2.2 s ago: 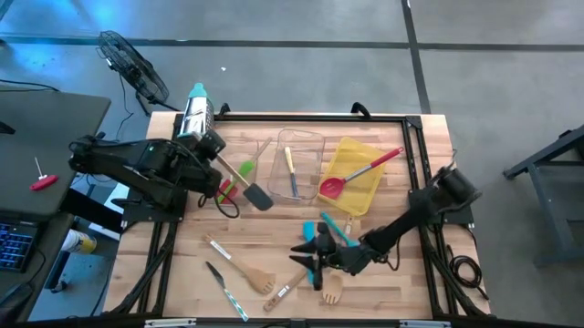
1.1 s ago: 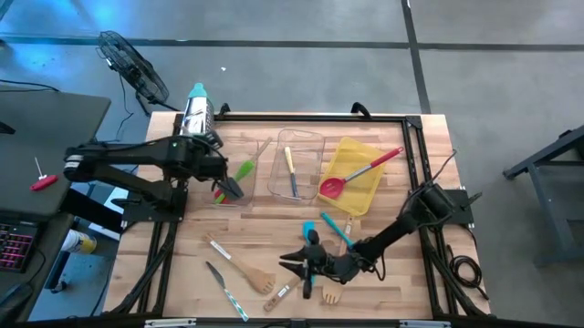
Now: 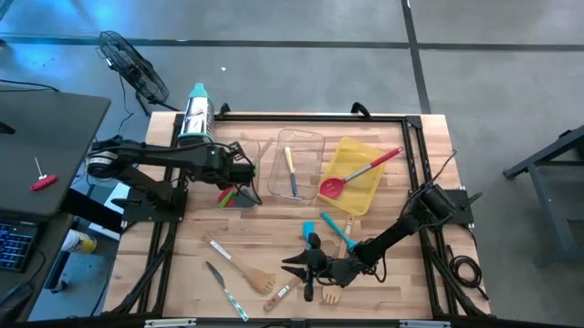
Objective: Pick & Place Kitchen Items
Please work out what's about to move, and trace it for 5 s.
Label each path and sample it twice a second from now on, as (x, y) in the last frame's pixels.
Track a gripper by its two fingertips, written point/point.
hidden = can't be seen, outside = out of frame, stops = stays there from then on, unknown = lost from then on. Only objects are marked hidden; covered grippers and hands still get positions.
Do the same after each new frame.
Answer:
robot's left gripper: (219, 153)/(215, 154) (220, 156)/(216, 158) (219, 151)/(214, 154) (221, 144)/(216, 147) (241, 159)/(238, 163) (225, 208)/(224, 214) (244, 228)/(243, 235) (265, 240)/(266, 246) (286, 271)/(286, 278) (303, 285)/(303, 292) (304, 287)/(305, 293)
robot's right gripper: (282, 268)/(283, 264) (282, 268)/(283, 264) (283, 269)/(283, 264) (284, 268)/(285, 264) (282, 265)/(283, 261) (293, 247)/(293, 242) (316, 252)/(317, 239) (335, 266)/(332, 252) (363, 300)/(354, 287) (363, 313)/(356, 301) (349, 318)/(343, 309)

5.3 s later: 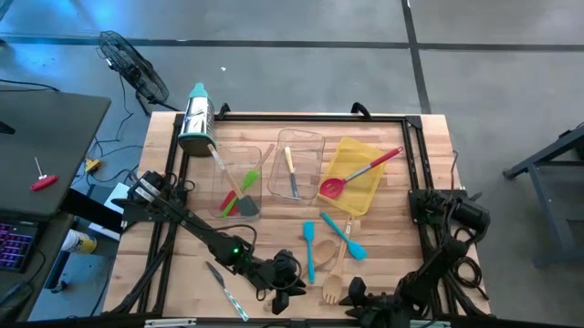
robot's left gripper: (305, 288)/(306, 294) (305, 288)/(306, 294) (305, 288)/(305, 294) (305, 288)/(305, 294) (306, 288)/(306, 295) (318, 293)/(317, 299) (305, 288)/(306, 294) (304, 287)/(305, 293) (307, 285)/(308, 290) (311, 279)/(312, 282) (313, 280)/(313, 280)
robot's right gripper: (345, 314)/(340, 305) (337, 306)/(332, 297) (332, 295)/(328, 286) (331, 291)/(327, 282) (330, 289)/(326, 280) (329, 287)/(325, 278) stops

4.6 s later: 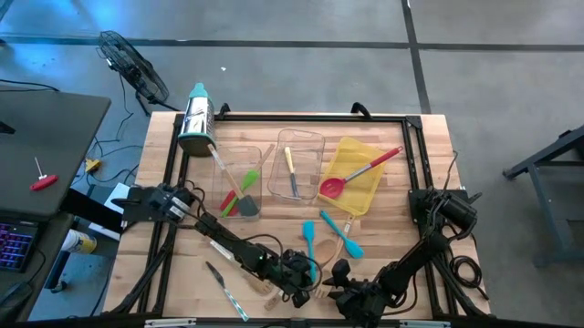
wooden fork: (334, 259) (334, 259) (333, 259) (340, 259) (348, 260) (352, 259) (352, 257) (350, 260) (346, 265) (340, 268) (330, 271)
blue silicone spoon: (342, 236) (342, 236) (342, 236) (348, 239) (357, 242) (363, 243) (363, 241) (362, 243) (357, 245) (351, 247) (342, 249)
robot's left gripper: (312, 279)/(313, 281) (313, 281)/(313, 281) (313, 281)/(313, 281) (314, 280)/(314, 280) (313, 283)/(313, 283) (313, 283)/(313, 284) (314, 284)/(314, 284) (315, 290)/(315, 290) (317, 290)/(317, 290) (314, 292)/(314, 292) (296, 278)/(296, 279)
robot's right gripper: (327, 286)/(324, 277) (327, 285)/(323, 275) (324, 281)/(321, 273) (324, 280)/(324, 279) (325, 287)/(325, 286) (327, 280)/(327, 280) (327, 277)/(327, 276) (327, 279)/(327, 279) (323, 290)/(323, 289) (316, 296)/(316, 295) (311, 301)/(311, 301)

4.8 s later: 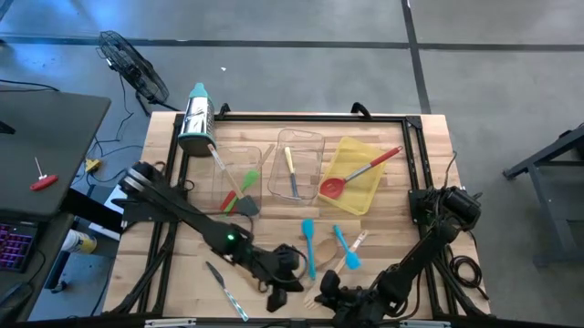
wooden fork: (335, 271) (323, 272) (311, 281) (317, 277) (328, 266) (321, 274) (320, 269) (327, 242) (363, 179) (381, 148) (372, 163)
blue silicone spoon: (347, 249) (334, 249) (323, 249) (325, 251) stops
robot's left gripper: (303, 291)/(303, 291) (291, 264)/(291, 265) (286, 260)/(286, 260) (283, 256)/(283, 256) (283, 255)/(283, 255) (293, 252)/(293, 252) (306, 256)/(306, 257) (303, 256)/(303, 256) (297, 253)/(297, 253) (296, 252)/(296, 252) (298, 246)/(298, 247)
robot's right gripper: (315, 299)/(315, 299) (304, 302)/(304, 302) (296, 314)/(296, 314) (300, 306)/(300, 306) (309, 291)/(309, 291) (314, 302)/(314, 302) (312, 301)/(311, 301) (317, 260)/(317, 260) (337, 147)/(337, 147) (346, 161)/(346, 160) (340, 180)/(340, 180)

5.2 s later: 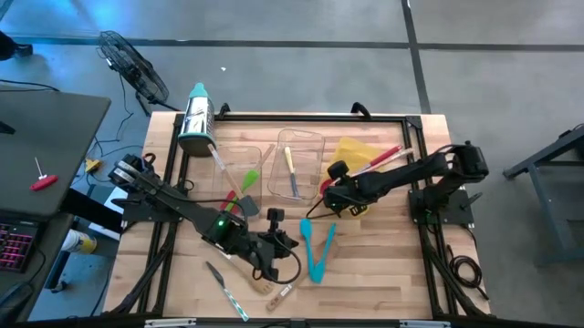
wooden fork: (369, 169) (366, 172) (363, 175) (363, 177) (363, 178) (361, 177) stops
robot's left gripper: (298, 244)/(298, 244) (299, 242)/(299, 243) (298, 242)/(298, 243) (298, 242)/(298, 242) (299, 240)/(299, 240) (299, 240)/(299, 240) (299, 240)/(299, 240) (299, 239)/(299, 239) (290, 254)/(290, 254) (291, 274)/(291, 274) (296, 276)/(296, 276)
robot's right gripper: (340, 184)/(340, 184) (335, 192)/(335, 192) (335, 194)/(335, 193) (335, 194)/(335, 194) (337, 199)/(333, 192) (339, 195)/(334, 187) (343, 194)/(338, 185) (332, 193)/(328, 184) (337, 257)/(330, 246) (339, 271)/(331, 262) (331, 268)/(324, 260)

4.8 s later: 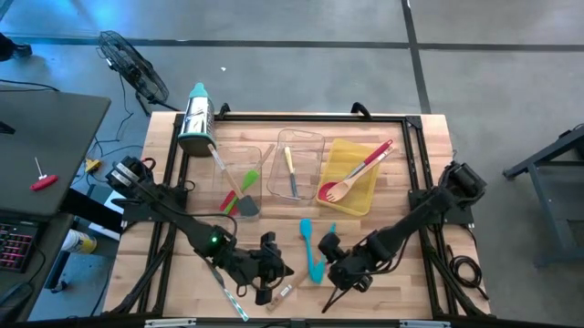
blue silicone spoon: (324, 255) (324, 255) (324, 255) (324, 255) (323, 255) (321, 254) (320, 253) (327, 254) (331, 259) (330, 271) (329, 282)
robot's right gripper: (335, 272)/(327, 264) (326, 262)/(319, 254) (326, 259)/(320, 252) (326, 259)/(320, 252) (326, 259)/(320, 252) (325, 256)/(321, 252) (324, 254)/(324, 253) (329, 252)/(328, 252) (331, 258)/(331, 257) (328, 273)/(328, 272) (324, 286)/(324, 285)

